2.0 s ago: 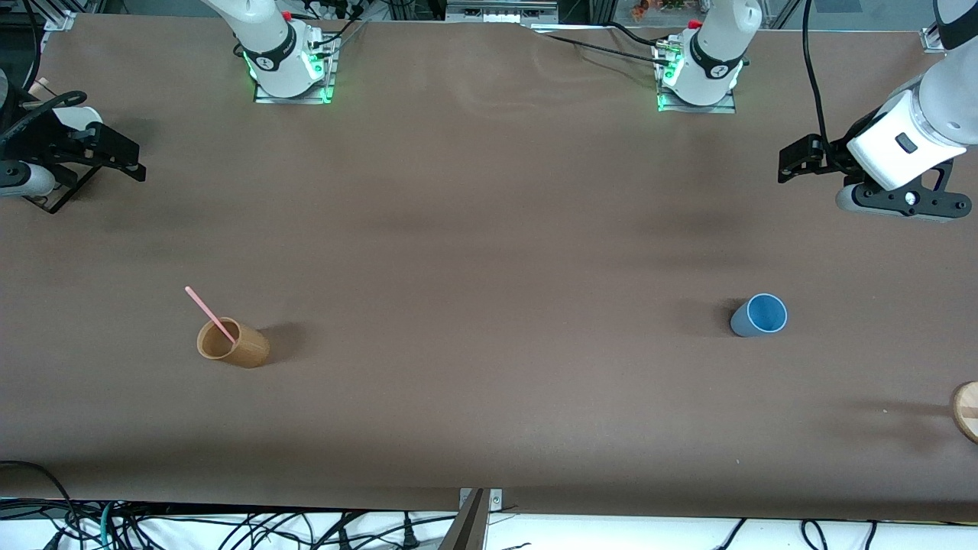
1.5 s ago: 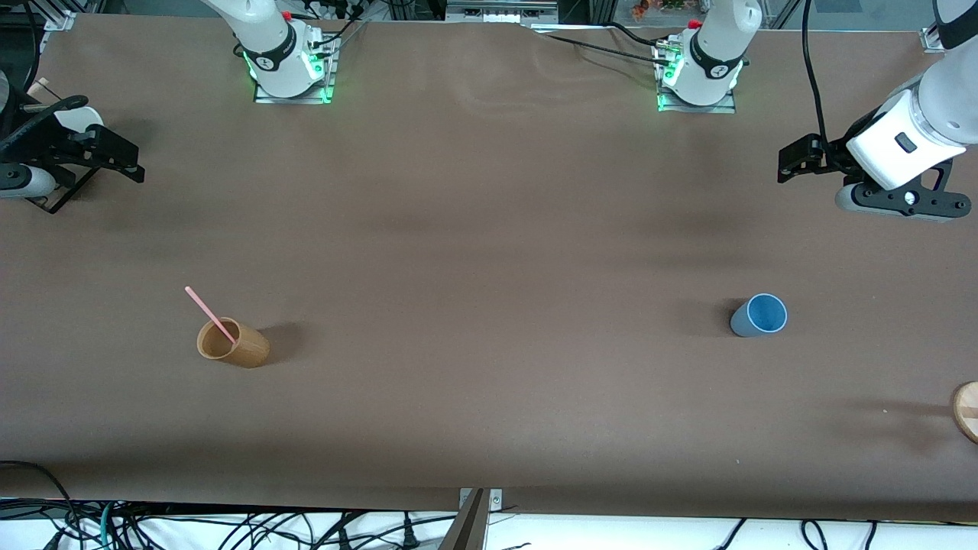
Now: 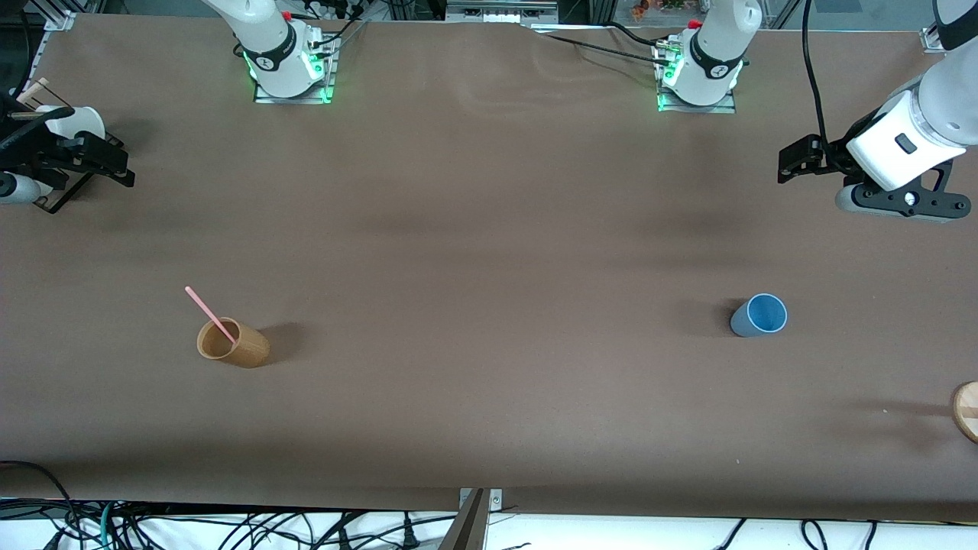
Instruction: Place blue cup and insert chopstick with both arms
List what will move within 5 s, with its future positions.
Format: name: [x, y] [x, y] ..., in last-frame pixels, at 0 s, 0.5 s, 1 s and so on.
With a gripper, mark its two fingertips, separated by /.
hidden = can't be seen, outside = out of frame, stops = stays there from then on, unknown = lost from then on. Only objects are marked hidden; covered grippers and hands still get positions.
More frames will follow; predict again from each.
blue cup: [760, 315] [760, 315] [760, 315] [760, 315] [760, 315] [760, 315] [760, 315] [760, 315] [760, 315] [762, 313] [701, 318]
robot's left gripper: [782, 176]/[843, 184] [781, 177]/[841, 185] [770, 192]/[827, 200] [799, 251]/[850, 257] [787, 285]/[833, 290] [781, 302]/[825, 305] [775, 310]/[818, 310] [767, 313]/[809, 313] [765, 317]/[793, 316] [777, 312]/[779, 312] [710, 319]/[713, 319]
robot's right gripper: [66, 184]/[129, 181] [65, 192]/[128, 190] [68, 195]/[131, 193] [76, 202]/[137, 201] [83, 211]/[143, 209] [132, 272]/[184, 268] [155, 304]/[206, 298] [178, 311]/[220, 303] [184, 309]/[212, 304] [198, 308]/[214, 305] [206, 307]/[209, 306]

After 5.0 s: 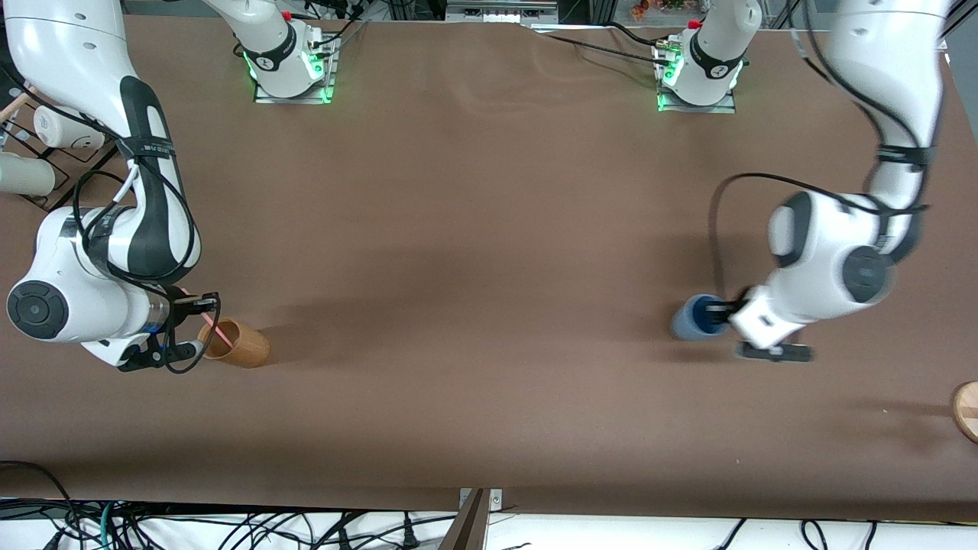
blue cup: [700, 318] [534, 272] hidden hidden hidden [458, 254] stops
pink chopstick: [215, 324] [207, 319] [188, 299] [163, 269] [198, 265] [265, 255] [380, 229] [435, 212] [447, 214] [455, 223] [472, 234]
robot's left gripper: [707, 319]/[710, 319] [548, 273]/[550, 274] [484, 255]/[487, 255] [476, 255]/[481, 255] [452, 248]/[485, 248] [499, 242]/[549, 245] [662, 265]/[720, 265] [792, 227]/[852, 228] [805, 203]/[865, 207] [796, 192]/[856, 197] [794, 192]/[854, 198]
robot's right gripper: [206, 307]/[209, 306] [199, 301]/[202, 301] [177, 276]/[180, 275] [153, 243]/[156, 242] [182, 241]/[185, 240] [258, 228]/[261, 228] [375, 204]/[378, 205] [435, 182]/[438, 182] [452, 184]/[454, 185] [453, 202]/[458, 204] [414, 214]/[450, 231]

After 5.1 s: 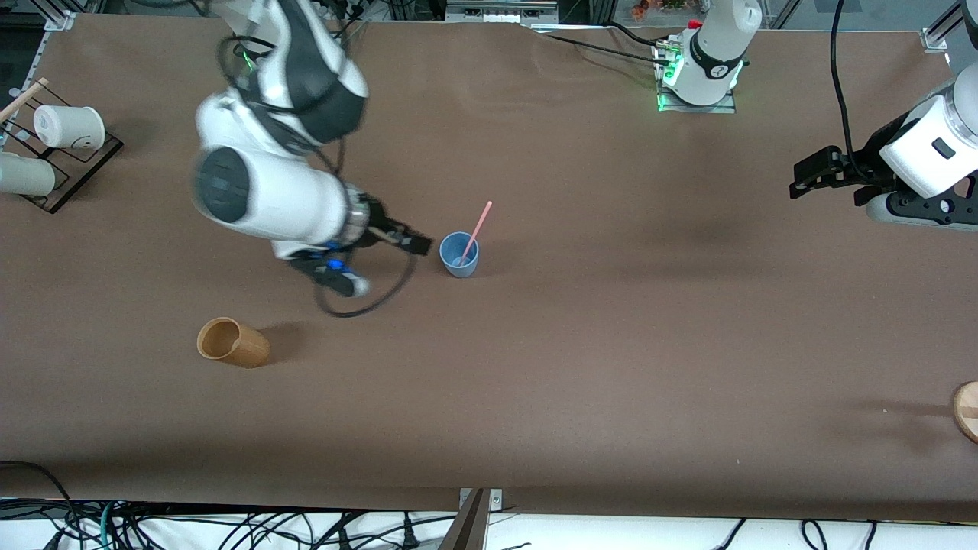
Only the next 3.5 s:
robot's right gripper: [391, 221]/[431, 241] [247, 235]/[302, 242] [50, 192]/[115, 186] [53, 153]/[120, 145] [60, 164]/[127, 157] stops

